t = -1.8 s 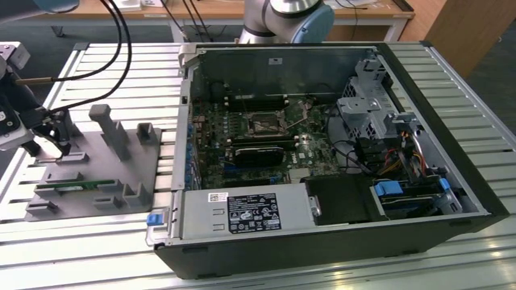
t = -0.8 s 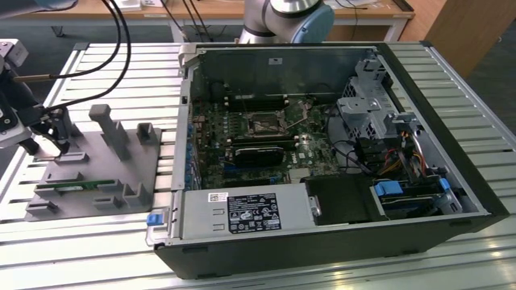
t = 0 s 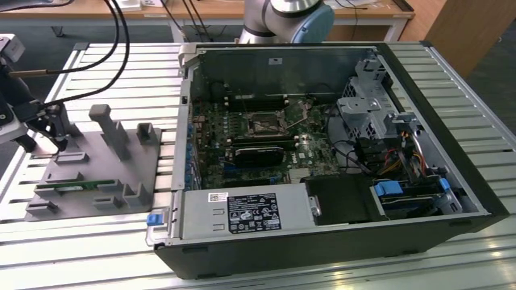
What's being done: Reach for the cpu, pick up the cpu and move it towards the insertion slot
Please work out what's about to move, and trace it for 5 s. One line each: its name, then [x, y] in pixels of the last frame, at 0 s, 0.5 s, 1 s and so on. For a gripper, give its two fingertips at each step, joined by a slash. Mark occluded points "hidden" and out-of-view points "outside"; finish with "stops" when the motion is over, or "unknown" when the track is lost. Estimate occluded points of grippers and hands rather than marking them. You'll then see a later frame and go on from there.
silver square CPU: [44, 145] [40, 142] [37, 139] [35, 138] [34, 137] [32, 135] [31, 133] [29, 131] [27, 130] [25, 128] [23, 126]
gripper: [63, 147]/[37, 149] [60, 144]/[33, 145] [57, 140]/[30, 142] [56, 139]/[28, 140] [54, 137]/[27, 139] [53, 136]/[25, 137] [51, 133]/[23, 135] [49, 131]/[20, 133] [48, 130]/[19, 131] [47, 129]/[18, 130] [45, 127]/[16, 128]

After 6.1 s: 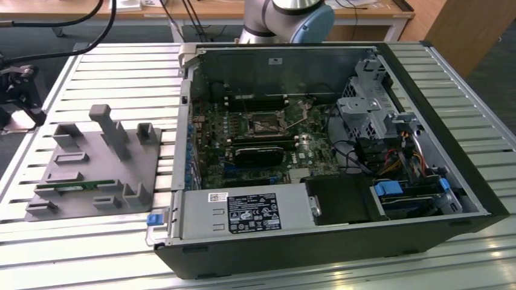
silver square CPU: [19, 122] [15, 118] [14, 116] [12, 114] [10, 112] [8, 110] [7, 107] [5, 104] [3, 101] [1, 97] hidden
gripper: [41, 122]/[11, 123] [38, 119]/[8, 120] [37, 117]/[6, 118] [35, 115]/[4, 116] [33, 112]/[2, 114] [31, 111]/[0, 112] [30, 109]/outside [28, 107]/outside [25, 104]/outside [20, 97]/outside [14, 90]/outside

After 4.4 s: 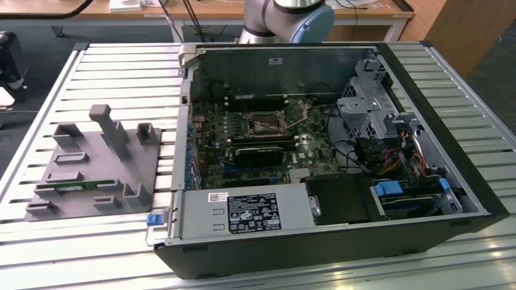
silver square CPU: [2, 98] hidden hidden hidden hidden hidden [1, 72] [8, 72] [23, 72] [35, 72] [45, 72]
gripper: [22, 99]/outside [15, 91]/outside [9, 85]/outside [4, 78]/outside [2, 74]/outside [9, 74]/outside [20, 74]/outside [33, 73]/outside [48, 73]/[13, 74] [59, 73]/[25, 74] [69, 73]/[34, 74]

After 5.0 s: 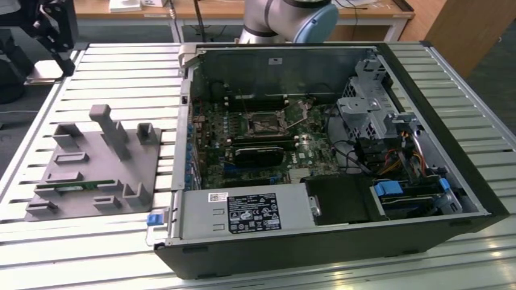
silver square CPU: [45, 72] [54, 71] [63, 71] [72, 71] [80, 70] [91, 70] [100, 70] [111, 69] [122, 69] [137, 69] [151, 68]
gripper: [69, 73]/[34, 74] [77, 72]/[43, 73] [84, 72]/[50, 73] [92, 72]/[58, 73] [101, 72]/[67, 73] [111, 72]/[78, 72] [122, 71]/[88, 72] [132, 71]/[99, 72] [143, 71]/[111, 72] [157, 70]/[125, 71] [169, 70]/[137, 70]

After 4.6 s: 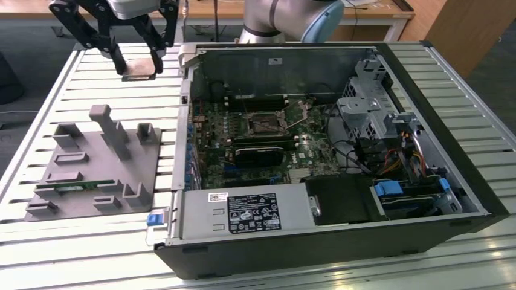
silver square CPU: [139, 68] [153, 67] [166, 65] [178, 63] [188, 61] [202, 59] [215, 58] [227, 57] [234, 56] [241, 55] [248, 54]
gripper: [160, 70]/[128, 71] [171, 69]/[140, 70] [183, 67]/[152, 68] [194, 65]/[164, 65] [206, 63]/[176, 64] [218, 62]/[189, 62] [230, 61]/[201, 61] [241, 59]/[213, 60] [250, 58]/[222, 59] [256, 58]/[228, 58] [262, 56]/[234, 57]

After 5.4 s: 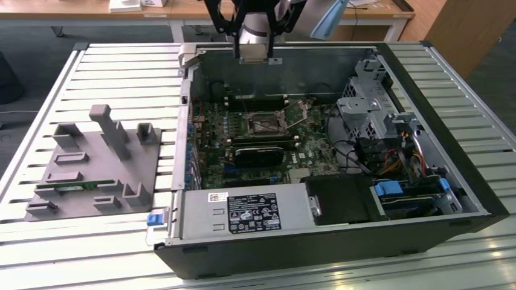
silver square CPU: [253, 53] [262, 53] [267, 51] [269, 48] [270, 45] [271, 44] [272, 42] stops
gripper: [266, 55]/[239, 55] [274, 54]/[247, 55] [281, 54]/[254, 54] [282, 51]/[255, 51] [282, 48]/[256, 48] [284, 47]/[259, 47] [284, 45]/[259, 46] [284, 42]/[259, 43] stops

